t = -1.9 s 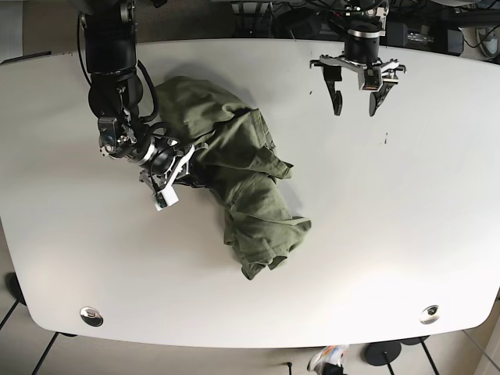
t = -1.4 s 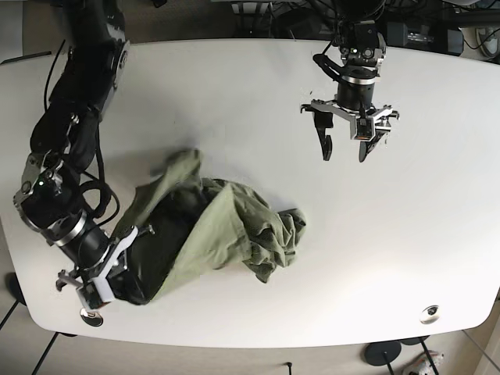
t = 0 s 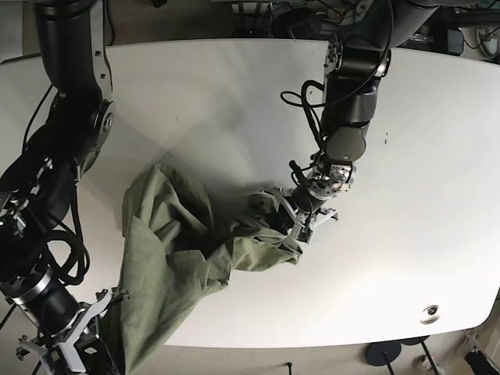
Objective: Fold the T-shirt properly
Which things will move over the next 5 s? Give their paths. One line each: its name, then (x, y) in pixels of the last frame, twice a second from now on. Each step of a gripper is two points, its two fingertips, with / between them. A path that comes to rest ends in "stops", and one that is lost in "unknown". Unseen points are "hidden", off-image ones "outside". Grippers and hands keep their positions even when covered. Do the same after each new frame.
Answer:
olive green T-shirt: (184, 254) (203, 252) (320, 270) (397, 264) (408, 238) (408, 240) (407, 244) (322, 239) (270, 188) (274, 178) (275, 176)
robot's left gripper: (286, 225)/(284, 224) (356, 264)/(354, 263) outside (487, 205)/(485, 204) (498, 170)/(466, 164) (425, 247)/(396, 248) (405, 239)/(375, 240) (276, 214)/(272, 212) (235, 123)/(232, 121) (286, 145)/(270, 130) (281, 166)/(264, 149)
robot's right gripper: outside outside outside (160, 302)/(139, 305) (208, 278)/(177, 289) (207, 266)/(175, 278) (206, 261)/(174, 273) (158, 260)/(123, 268) (126, 231)/(94, 232) (105, 164)/(76, 163) (129, 111)/(103, 109)

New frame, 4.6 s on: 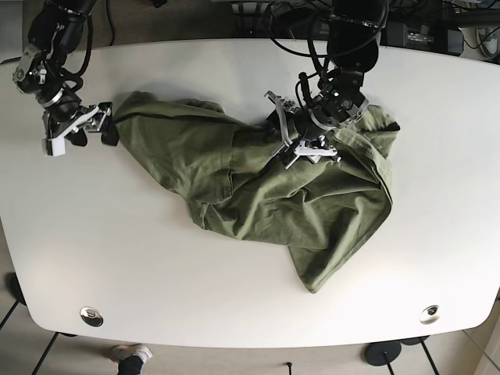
olive green T-shirt: (277, 178) (274, 176) (270, 174) (232, 177) (195, 181) (192, 180) (194, 195) (220, 272) (245, 349) (246, 289) (242, 191)
robot's left gripper: (286, 152)/(270, 137) (273, 163)/(256, 145) (378, 177)/(357, 172) (398, 165)/(378, 163) (352, 196)/(335, 198) (297, 229)/(282, 233) (265, 220)/(264, 220) (331, 282)/(330, 282) outside (416, 325)/(415, 324) (417, 183)/(416, 183)
robot's right gripper: (112, 145)/(84, 144) (141, 105)/(115, 104) (143, 110)/(141, 111) (84, 218)/(81, 219) (75, 249)/(71, 250) (75, 248)/(71, 249) (68, 248)/(65, 249) (70, 281)/(67, 282) outside (85, 289)/(82, 290) (100, 135)/(97, 135)

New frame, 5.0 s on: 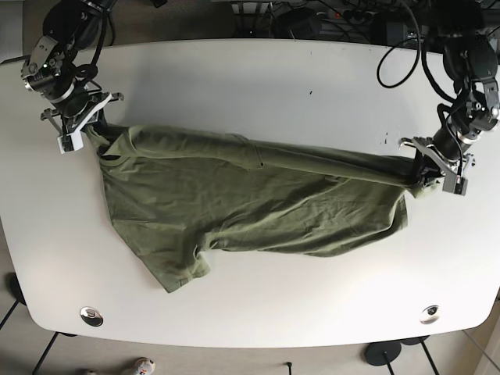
olive green T-shirt: (242, 191) (246, 166) (246, 166) (246, 166) (248, 165) (250, 165) (253, 164) (262, 178) (242, 328) (254, 264) (257, 209)
robot's left gripper: (417, 183)/(416, 183) (432, 131)/(411, 129) (461, 171)/(439, 171) (461, 163)/(441, 166) (475, 166)/(457, 176) (430, 188)/(408, 204) (394, 198)/(393, 199) (411, 258)/(409, 258) outside (432, 287)/(431, 287) (420, 153)/(419, 152)
robot's right gripper: (100, 135)/(97, 135) (135, 92)/(96, 99) (102, 144)/(64, 143) (133, 171)/(102, 167) (140, 170)/(128, 169) (137, 169)/(135, 169) (136, 169)/(134, 169) (108, 211)/(106, 211) outside (96, 253)/(94, 253) (125, 120)/(124, 120)

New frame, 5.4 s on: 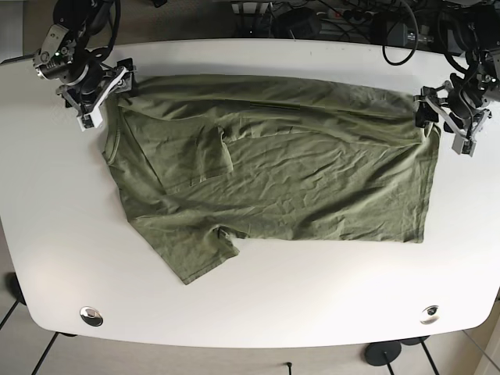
olive green T-shirt: (259, 166) (257, 164) (254, 162) (252, 160) (252, 160) (252, 160) (254, 157) (253, 149) (241, 129) stops
robot's left gripper: (448, 129)/(423, 125) (437, 131)/(411, 120) (454, 119)/(430, 118) (417, 122)/(398, 118) (429, 111)/(427, 111) (456, 105)/(454, 104) (403, 128)/(387, 122) (424, 89)/(409, 82) (452, 126)/(435, 120) (437, 176)/(421, 171) (435, 174)/(419, 169)
robot's right gripper: (131, 96)/(98, 102) (115, 101)/(80, 105) (134, 99)/(100, 107) (136, 100)/(101, 108) (115, 87)/(107, 88) (105, 71)/(97, 73) (131, 103)/(103, 106) (126, 82)/(101, 86) (107, 89)/(80, 94) (123, 201)/(96, 207) (151, 220)/(129, 222)

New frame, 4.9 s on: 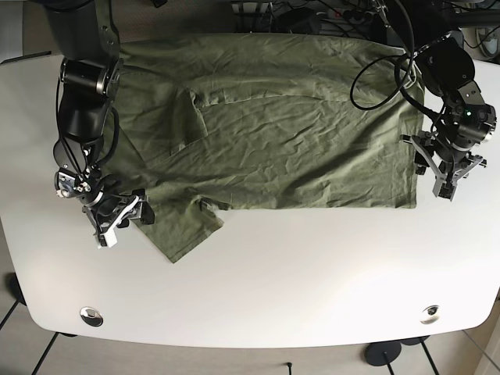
olive green T-shirt: (241, 129) (242, 129) (243, 129) (254, 137) (255, 128) (254, 125) (255, 127) (252, 120) (249, 105) (254, 105) (256, 114)
robot's left gripper: (435, 174)/(419, 169) (443, 188)/(427, 185) (428, 196)/(402, 201) (418, 219)/(417, 218) (419, 197)/(418, 197) (418, 194)/(417, 194) (416, 189)/(415, 189) (413, 186)/(412, 186) (427, 134)/(426, 134) (443, 125)/(422, 117) (421, 127)/(414, 125)
robot's right gripper: (150, 221)/(127, 223) (151, 216)/(146, 216) (150, 216)/(149, 216) (143, 234)/(142, 234) (117, 207)/(115, 207) (138, 216)/(103, 224) (142, 209)/(141, 210) (114, 205)/(112, 206) (88, 115)/(87, 115) (127, 112)/(96, 118) (152, 120)/(143, 122)

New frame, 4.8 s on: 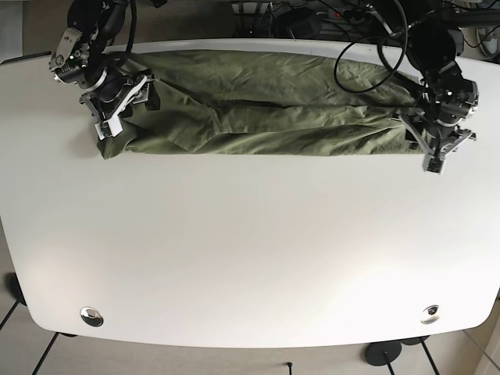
olive green T-shirt: (254, 105) (260, 128) (260, 132) (258, 131) (252, 130) (227, 133) (227, 131) (227, 131) (228, 131) (234, 131) (234, 131)
robot's left gripper: (425, 146)/(411, 143) (423, 130)/(416, 128) (457, 127)/(431, 131) (426, 118)/(404, 121) (404, 133)/(400, 133) (301, 155)/(297, 152) (325, 168)/(304, 165) (424, 186)/(400, 184) (468, 149)/(447, 149) (468, 145)/(446, 145) (467, 145)/(445, 145)
robot's right gripper: (154, 111)/(133, 115) (148, 155)/(140, 156) (141, 157)/(133, 158) (149, 155)/(141, 156) (150, 155)/(142, 156) (150, 155)/(142, 157) (157, 160)/(149, 161) (247, 146)/(220, 162) (318, 108)/(297, 127) (337, 123)/(316, 137) (348, 124)/(323, 135)

